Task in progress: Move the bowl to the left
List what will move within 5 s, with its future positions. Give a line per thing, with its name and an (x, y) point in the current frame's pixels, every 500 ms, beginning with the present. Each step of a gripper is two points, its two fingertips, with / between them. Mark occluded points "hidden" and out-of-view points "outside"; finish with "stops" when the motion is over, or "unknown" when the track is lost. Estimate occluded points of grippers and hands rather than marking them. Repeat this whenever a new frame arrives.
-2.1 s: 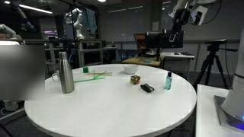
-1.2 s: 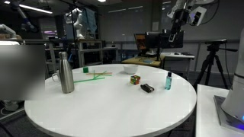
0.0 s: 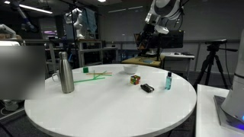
gripper: (144, 48)/(138, 48) (145, 51)/(138, 52) (147, 55)/(139, 56) (144, 56)/(135, 57) (141, 54)/(133, 55) (141, 55)/(133, 55) (139, 56)/(131, 56) (137, 59)/(130, 60) (141, 60)/(136, 62) (139, 63)/(136, 64) (137, 64)/(134, 66)

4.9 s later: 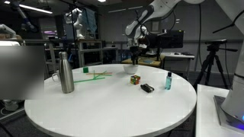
gripper: (137, 64)/(134, 66) (136, 65)/(133, 66) (134, 65)/(132, 66) (132, 65)/(130, 66) (132, 66)/(130, 66) (132, 67)/(130, 68) (133, 70)/(132, 71) (133, 73)/(133, 73) (133, 73)/(133, 73) stops

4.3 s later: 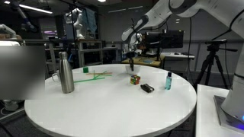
white bowl: (133, 70) (132, 69) (132, 69) (131, 69) (130, 69) (128, 67) (126, 65) (123, 66) (122, 69) (121, 72) (121, 73)
gripper: (133, 72)/(133, 72) (133, 71)/(133, 71) (132, 69)/(131, 69) (131, 68)/(130, 68) (130, 68)/(129, 68) (128, 66)/(127, 66) (125, 64)/(125, 64) (120, 65)/(120, 65) (119, 68)/(118, 68) (119, 72)/(118, 72) (118, 72)/(118, 72)

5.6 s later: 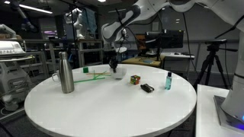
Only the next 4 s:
white bowl: (118, 73) (115, 74) (114, 74) stops
gripper: (116, 72)/(115, 73) (114, 73)/(113, 74) (111, 74)/(110, 75) (110, 75)/(109, 75) (110, 75)/(109, 76) (111, 73)/(109, 76) (112, 70)/(108, 76) (109, 63)/(105, 69) (101, 48)/(96, 55)

